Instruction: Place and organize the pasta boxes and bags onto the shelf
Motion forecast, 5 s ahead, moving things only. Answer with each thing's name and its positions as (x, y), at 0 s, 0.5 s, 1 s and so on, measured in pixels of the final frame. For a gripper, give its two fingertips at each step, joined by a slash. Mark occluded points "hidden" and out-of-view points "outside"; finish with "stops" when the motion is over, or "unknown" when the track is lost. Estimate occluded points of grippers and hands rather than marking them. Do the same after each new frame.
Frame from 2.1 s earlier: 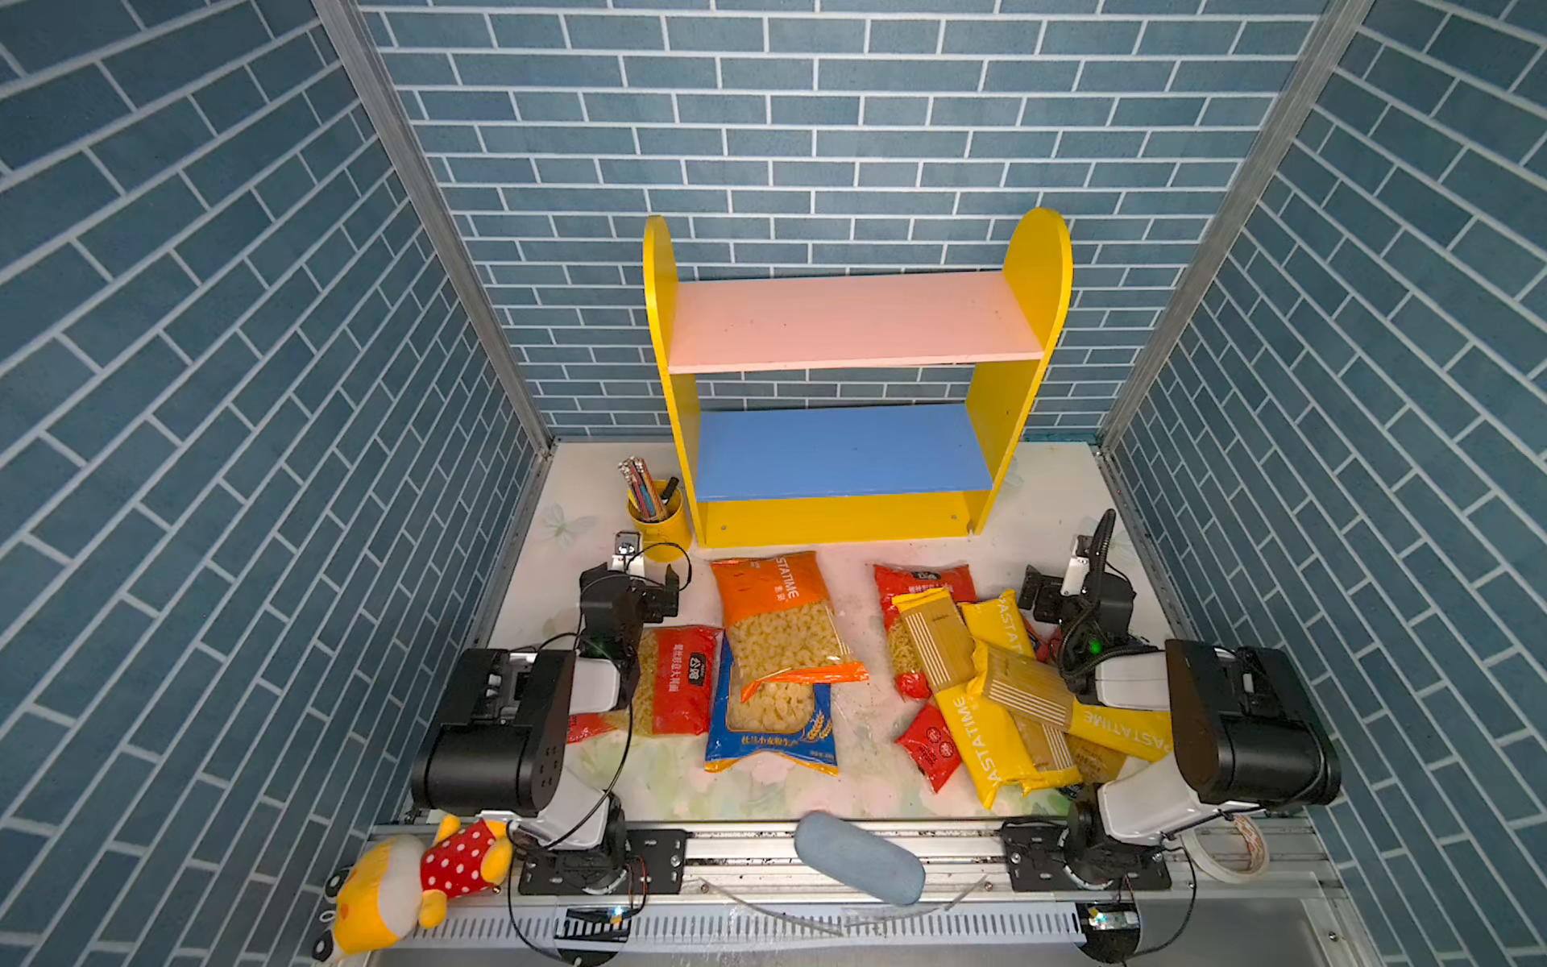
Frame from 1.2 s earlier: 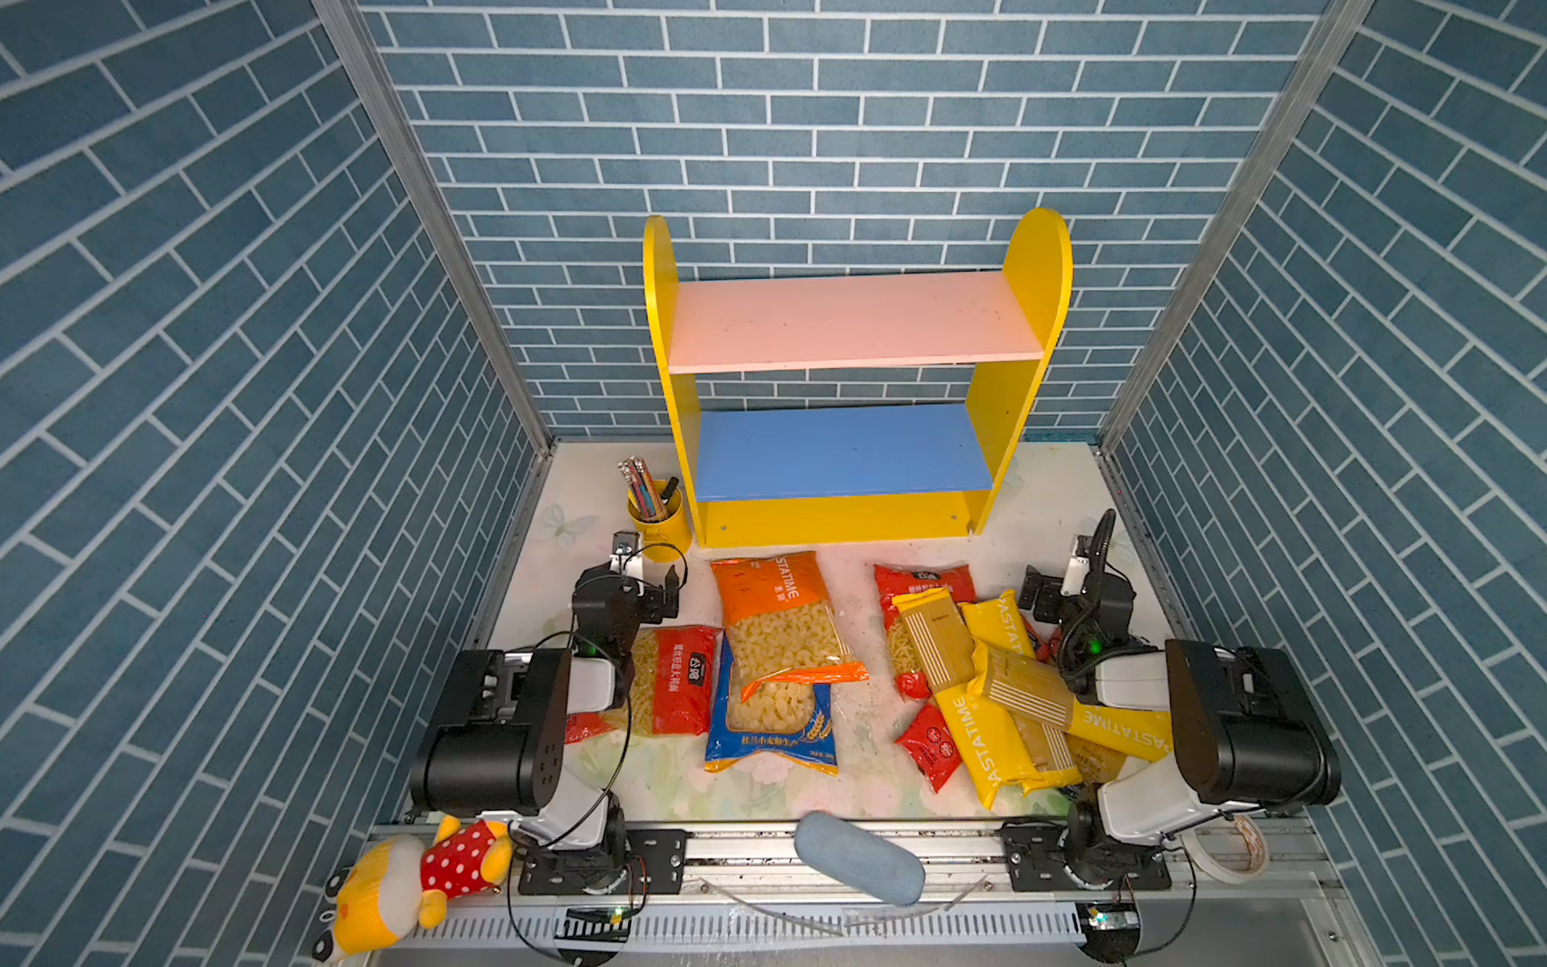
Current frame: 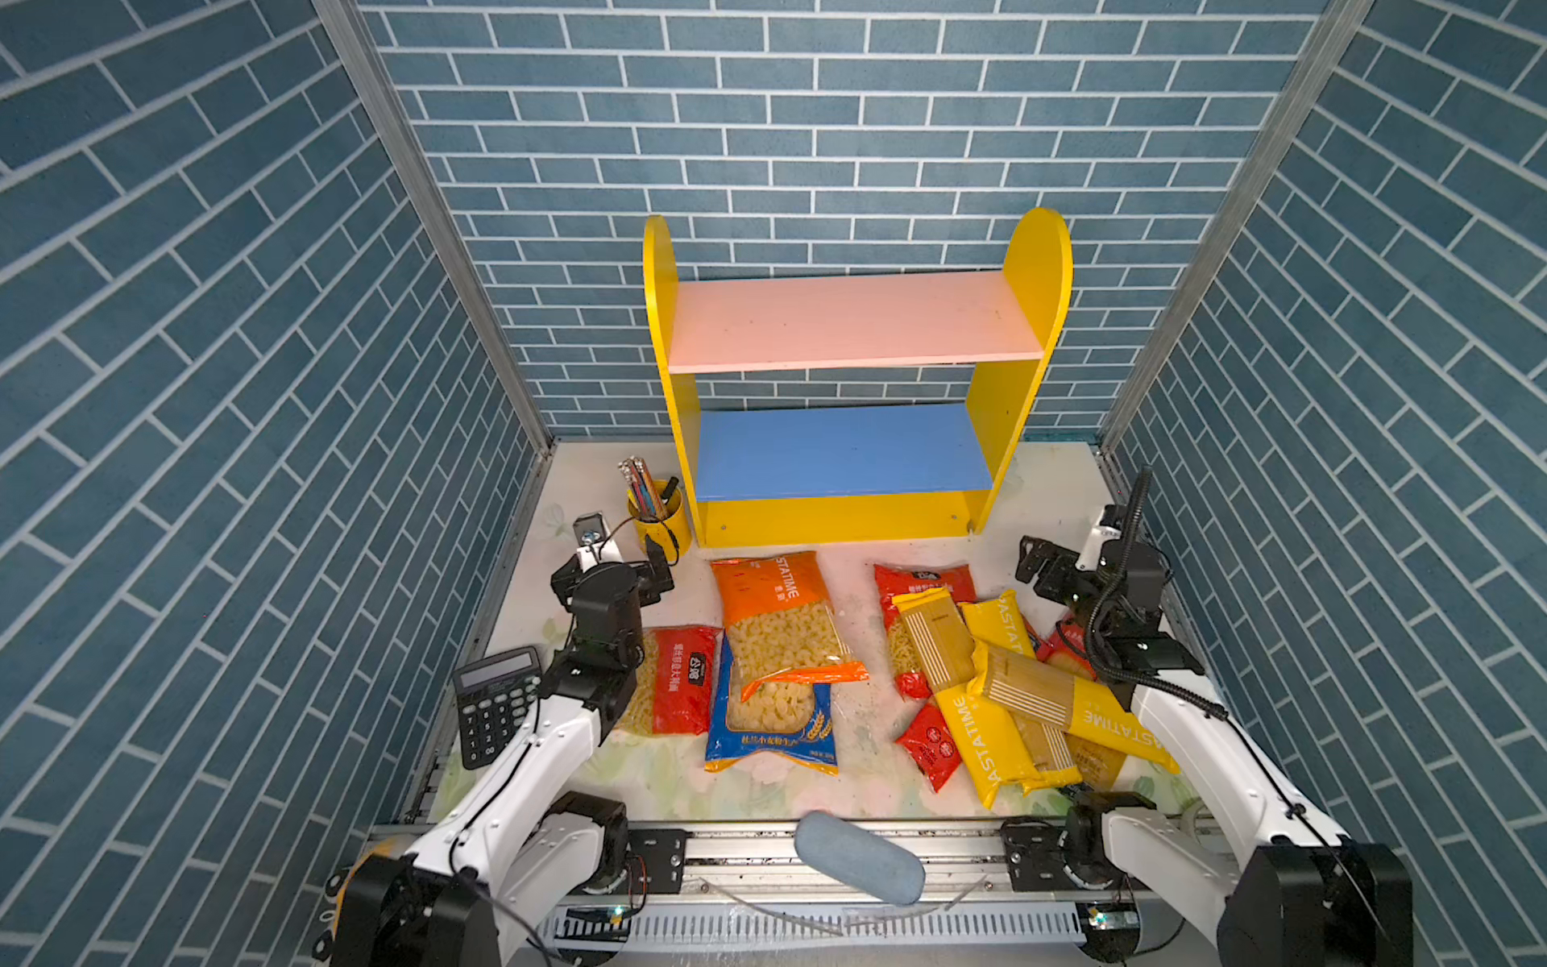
yellow spaghetti pack: (1073, 706) (1073, 706) (1073, 706) (1074, 706) (1074, 708) (1068, 706) (996, 667) (993, 653) (995, 658) (973, 666) (959, 670)
yellow spaghetti pack: (962, 694) (962, 694) (962, 694) (962, 694) (962, 694) (962, 694) (962, 694) (962, 694) (960, 696) (931, 693) (911, 691)
yellow spaghetti pack: (1020, 691) (1020, 691) (1020, 691) (1020, 691) (1020, 691) (1020, 691) (1020, 691) (1020, 691) (1020, 691) (993, 703) (974, 711)
robot's left gripper: (581, 557)/(648, 540) (650, 560)/(698, 548) (772, 608)/(819, 618) (815, 616)/(858, 629) (832, 625)/(872, 640) (846, 640)/(884, 661) (843, 647)/(880, 668) (887, 643)/(924, 662) (923, 651)/(956, 665) (927, 620)/(960, 628) (915, 638)/(945, 644)
robot's right gripper: (1023, 541)/(1077, 561) (1004, 624)/(1047, 650) (981, 652)/(1032, 664) (971, 661)/(1016, 661) (985, 670)/(994, 671) (984, 663)/(985, 664) (918, 586)/(919, 586) (955, 546)/(983, 561) (1004, 616)/(1040, 652) (964, 649)/(1001, 676) (970, 669)/(999, 688)

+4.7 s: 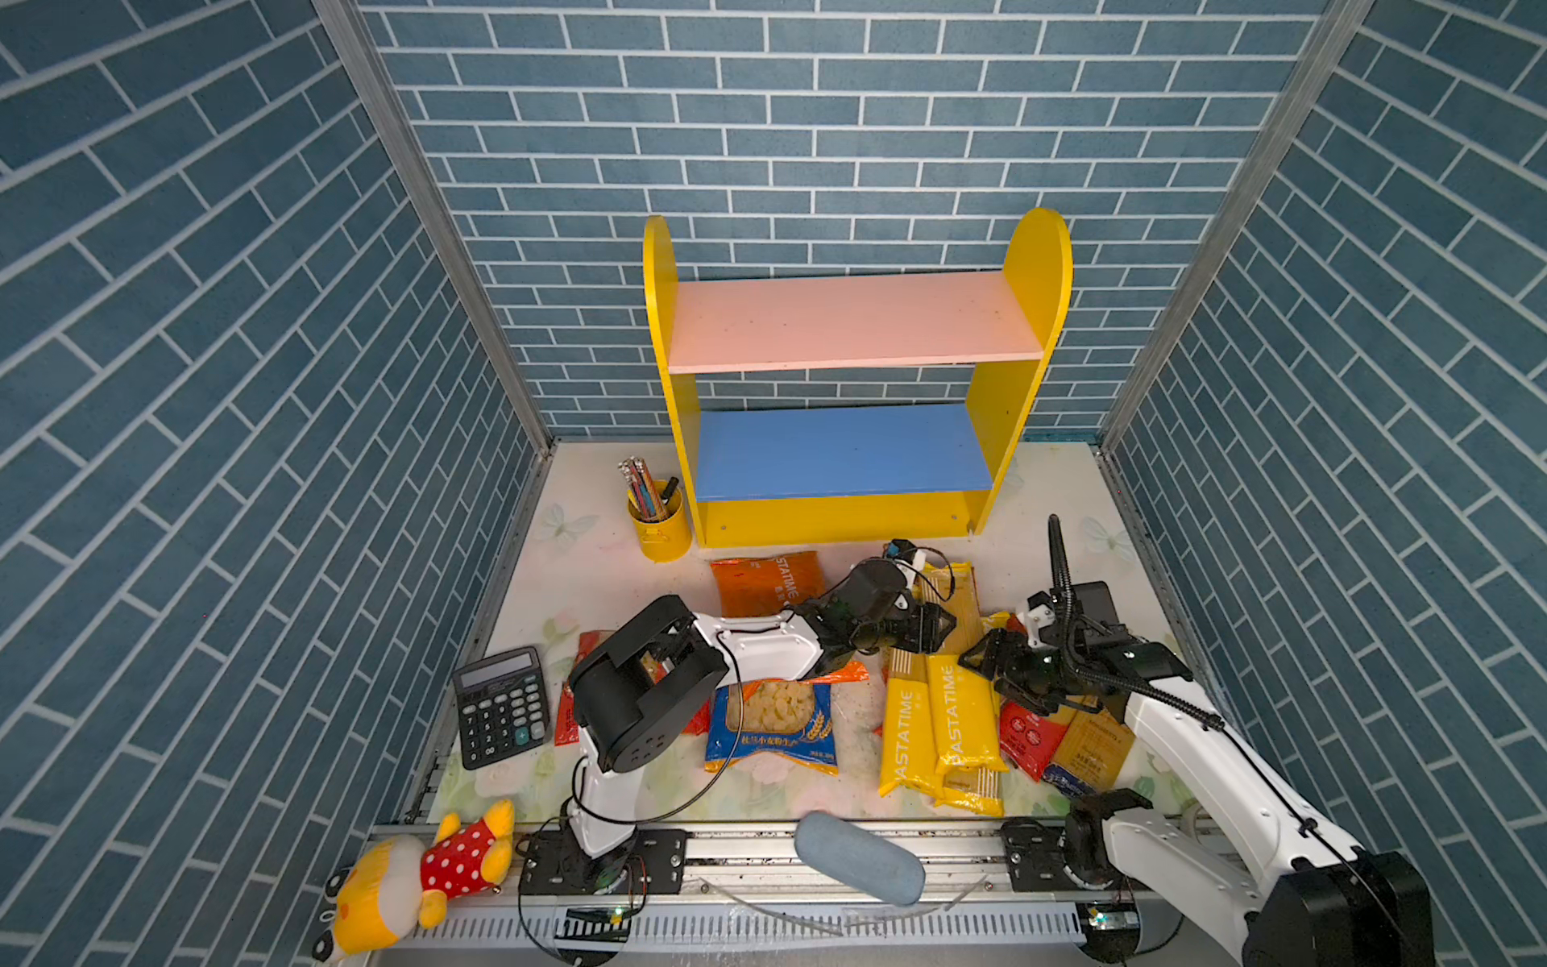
yellow spaghetti pack: (957, 670) (960, 670) (949, 662) (936, 655) (902, 614) (860, 587) (821, 571) (800, 522) (779, 458) (760, 396) (733, 318)
robot's left gripper: (921, 615)/(953, 621) (921, 659)/(951, 666) (922, 653)/(934, 654) (911, 645)/(924, 647) (862, 599)/(890, 596) (842, 559)/(864, 554) (820, 539)/(826, 536) (796, 492)/(801, 488) (780, 417)/(784, 413) (723, 371)/(732, 349) (627, 454)/(650, 431)
robot's right gripper: (960, 662)/(992, 686) (968, 667)/(995, 683) (945, 664)/(964, 679) (945, 661)/(949, 665) (936, 640)/(939, 643) (850, 594)/(853, 595) (829, 583)/(831, 583) (826, 548)/(837, 552) (819, 541)/(821, 541) (778, 464)/(779, 466) (734, 350)/(736, 357)

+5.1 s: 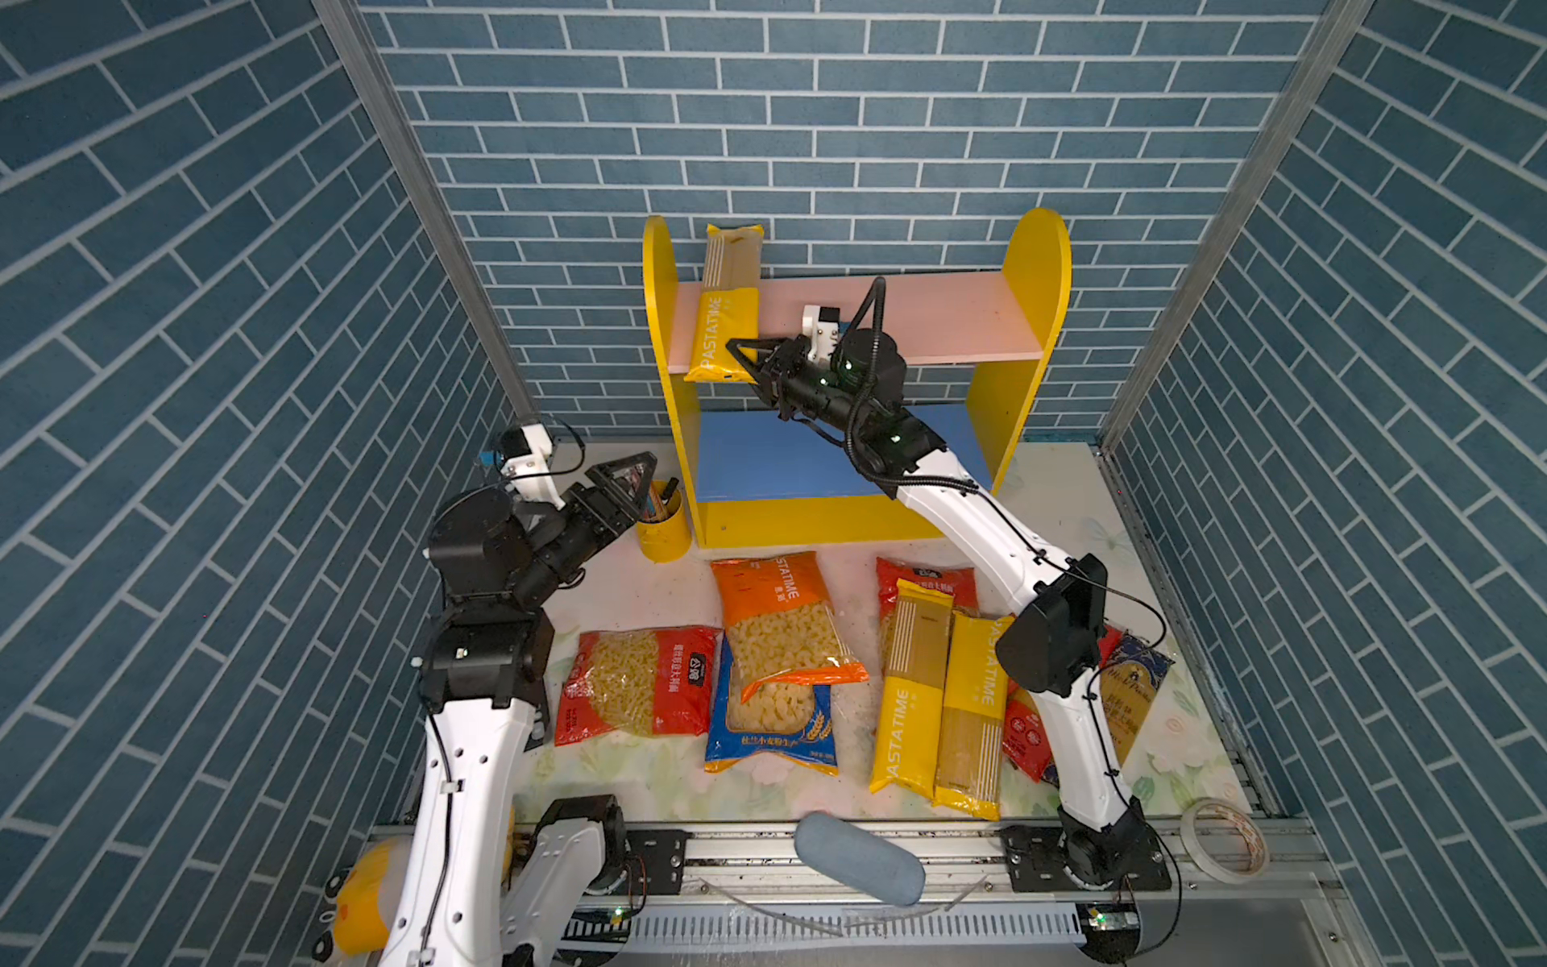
yellow spaghetti pack: (911, 689) (911, 689) (911, 689) (911, 689) (911, 689) (909, 689) (879, 690) (861, 691) (859, 691) (878, 687) (870, 635)
robot's left gripper: (627, 479)/(652, 456) (632, 517)/(659, 494) (682, 544)/(714, 530) (822, 626)/(863, 639) (873, 667)/(907, 680) (883, 667)/(906, 672) (876, 662)/(896, 665) (860, 625)/(888, 629) (831, 654)/(857, 655) (797, 625)/(829, 624) (797, 595)/(829, 589)
robot's right gripper: (725, 343)/(727, 350) (697, 338)/(703, 360) (739, 386)/(749, 410) (872, 598)/(890, 612) (920, 669)/(945, 685) (906, 674)/(929, 688) (905, 662)/(908, 664) (899, 647)/(913, 654) (867, 691)/(889, 700) (874, 687)/(879, 689) (875, 643)/(879, 644)

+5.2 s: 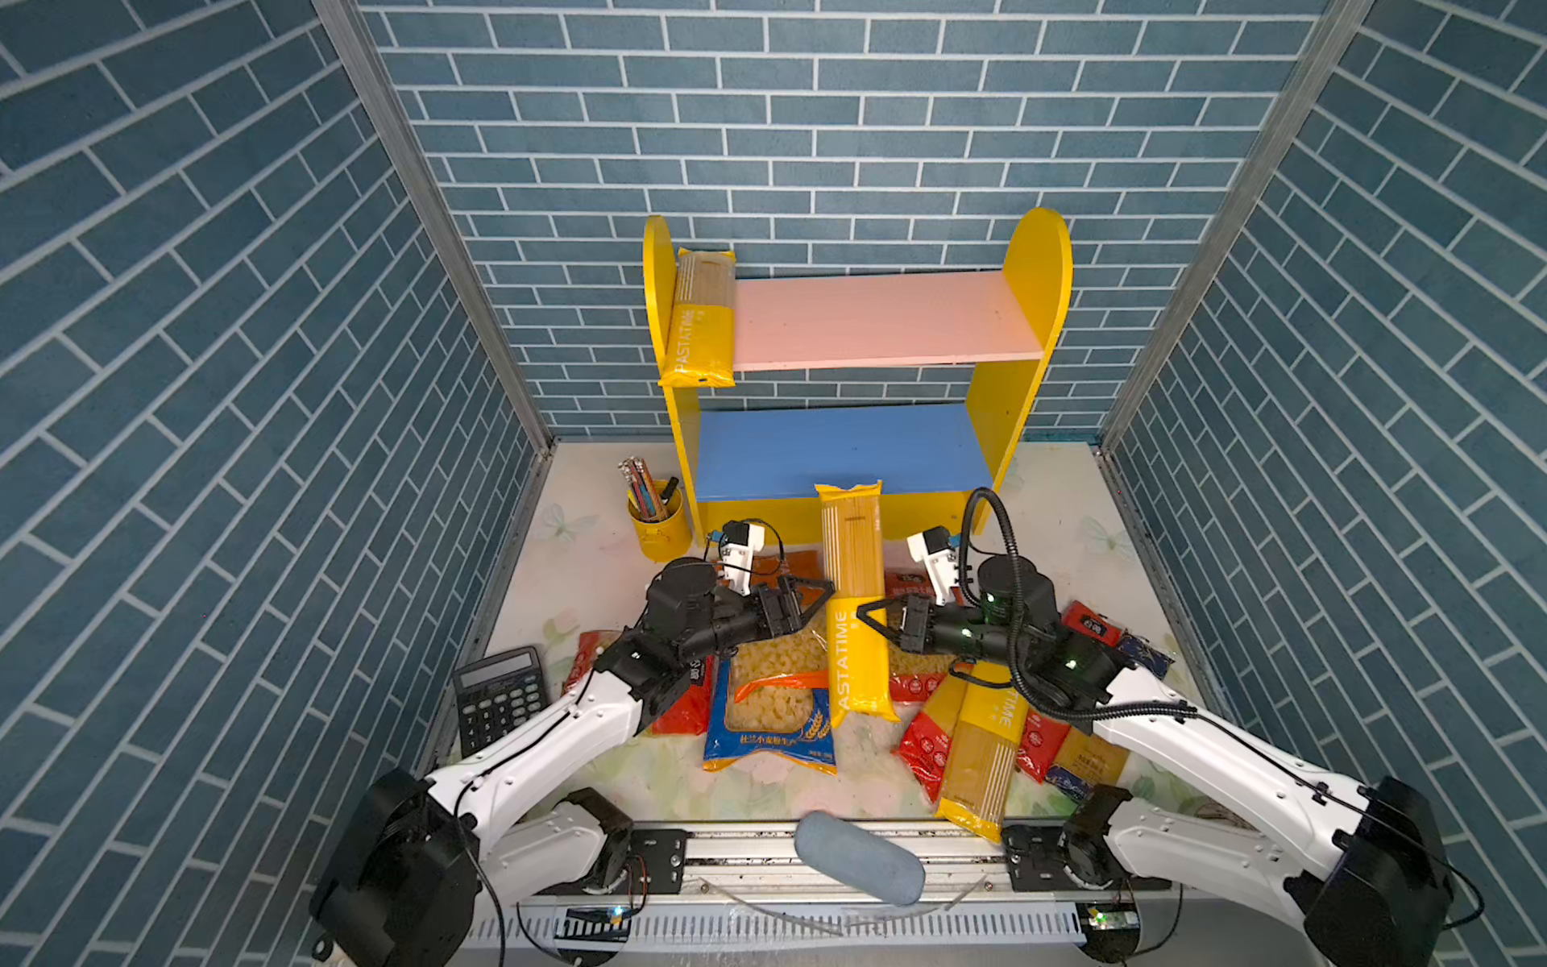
yellow spaghetti pack: (856, 602) (829, 604) (819, 587) (825, 522) (825, 493) (825, 432) (818, 348) (773, 324) stops
robot's left gripper: (803, 596)/(832, 588) (828, 571)/(839, 565) (823, 553)/(827, 550) (828, 473)/(832, 470) (830, 460)/(835, 456) (813, 410)/(828, 399) (736, 443)/(767, 435) (674, 531)/(720, 528) (679, 545)/(723, 540) (686, 555)/(728, 549) (691, 560)/(732, 554)
robot's right gripper: (859, 612)/(862, 612) (834, 610)/(836, 611) (834, 602)/(841, 604) (831, 621)/(835, 617) (831, 584)/(833, 579) (823, 536)/(823, 535) (800, 401)/(802, 408) (755, 362)/(759, 372) (741, 343)/(750, 360) stops

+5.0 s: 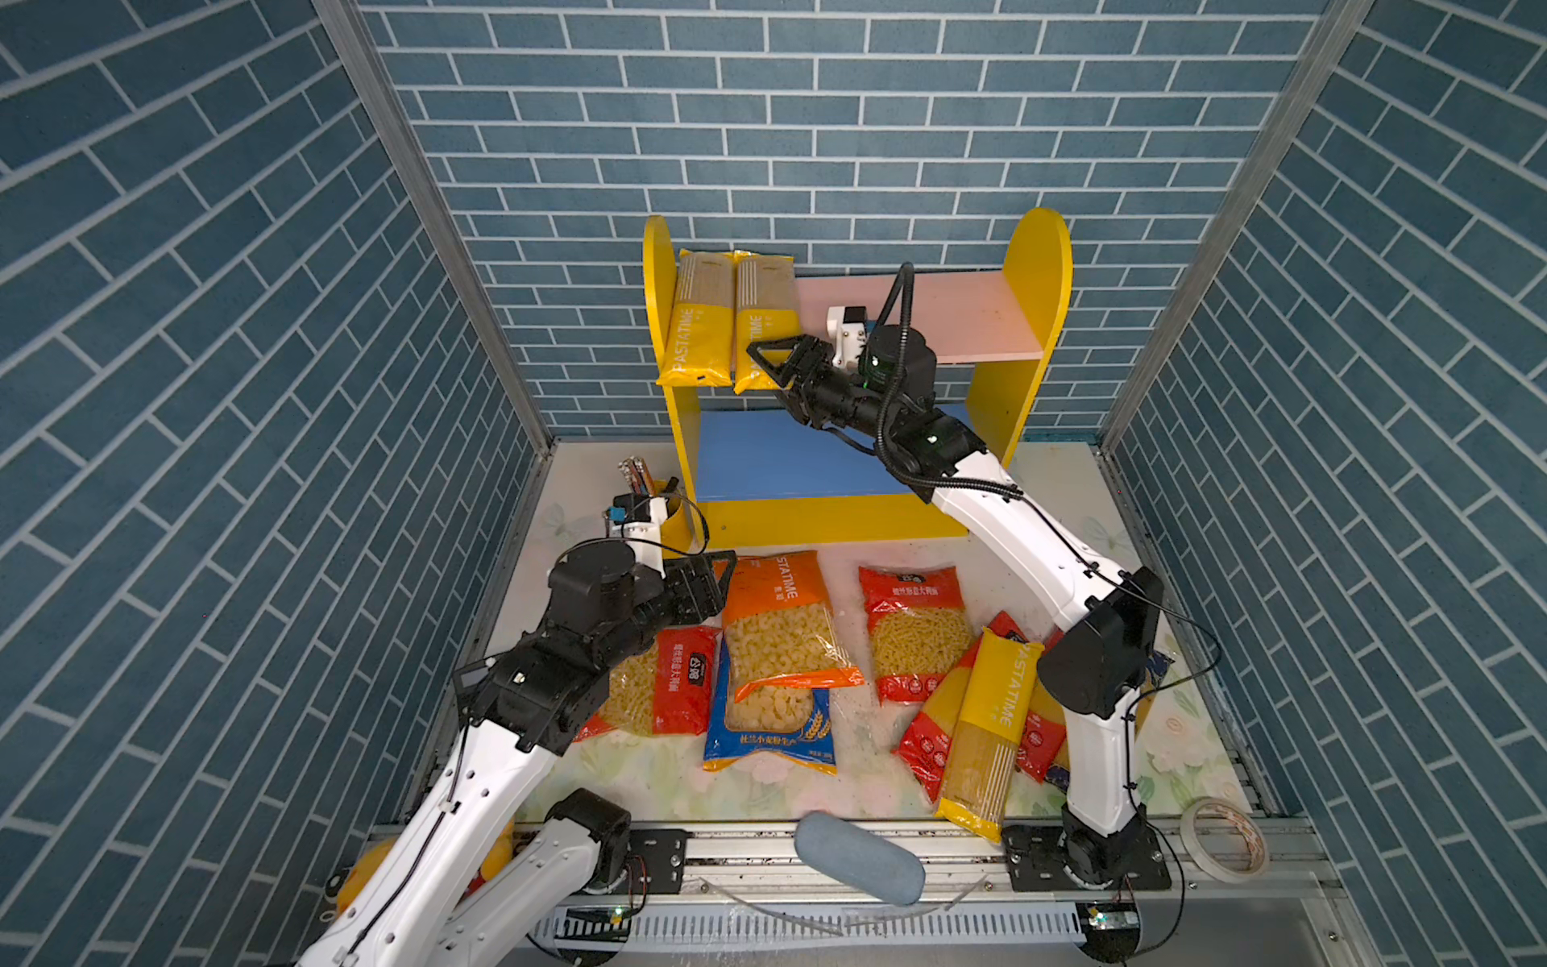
yellow spaghetti pack: (989, 733) (989, 733) (989, 733) (989, 733) (989, 733) (989, 733) (945, 712) (933, 715) (927, 702) (894, 660) (849, 624)
robot's left gripper: (695, 561)/(736, 557) (753, 564)/(795, 571) (756, 564)/(798, 571) (777, 573)/(820, 585) (872, 646)/(913, 670) (927, 684)/(964, 703) (903, 676)/(941, 689) (890, 665)/(928, 676) (858, 630)/(895, 636) (806, 590)/(841, 587) (817, 582)/(841, 579)
robot's right gripper: (750, 345)/(762, 370) (774, 359)/(782, 376) (764, 352)/(773, 371) (814, 440)/(830, 460) (940, 626)/(966, 643) (984, 711)/(1029, 743) (941, 678)/(968, 702) (931, 690)/(954, 707) (932, 694)/(935, 695) (912, 629)/(915, 630) (858, 620)/(860, 620)

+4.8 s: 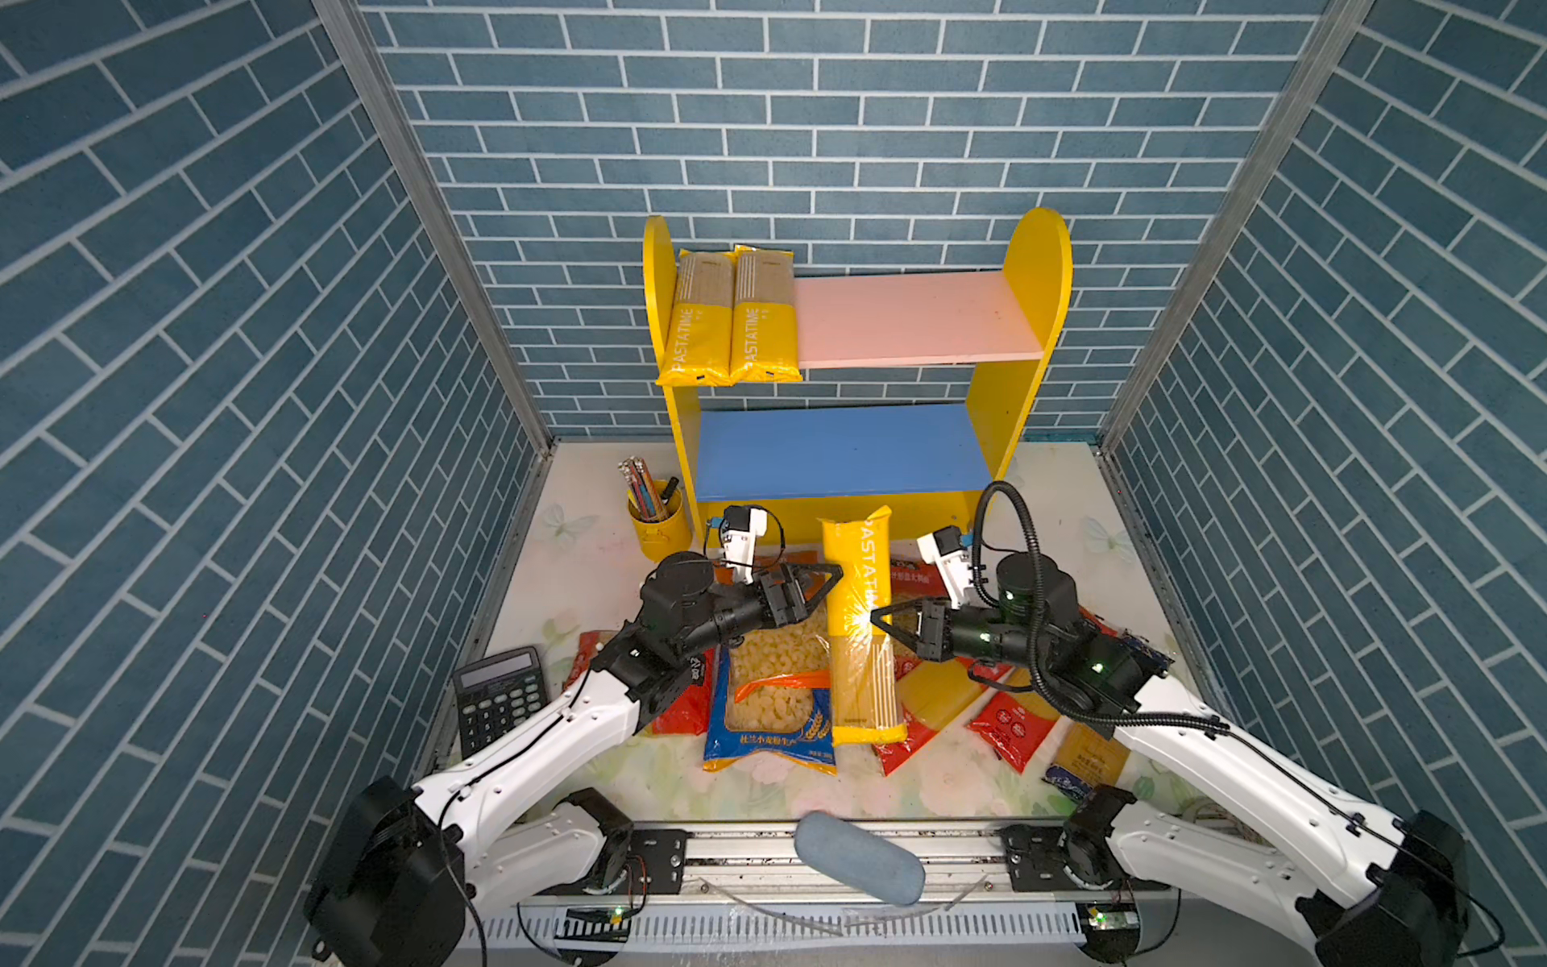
yellow spaghetti pack: (861, 626) (836, 621) (828, 601) (819, 544) (813, 487) (815, 455) (807, 438) (863, 329) (843, 309) (829, 301) (830, 315)
robot's left gripper: (813, 577)/(840, 571) (824, 582)/(842, 579) (833, 567)/(840, 567) (837, 517)/(843, 516) (811, 442)/(816, 440) (815, 419)/(819, 415) (792, 408)/(807, 395) (741, 482)/(770, 474) (745, 535)/(773, 525) (746, 542)/(775, 532) (752, 545)/(782, 535)
robot's right gripper: (874, 614)/(876, 614) (850, 608)/(851, 608) (842, 592)/(843, 592) (852, 566)/(855, 565) (848, 578)/(853, 575) (839, 541)/(839, 537) (835, 511)/(834, 511) (867, 388)/(869, 394) (848, 336)/(851, 347) (822, 329)/(825, 341) (817, 319)/(823, 344)

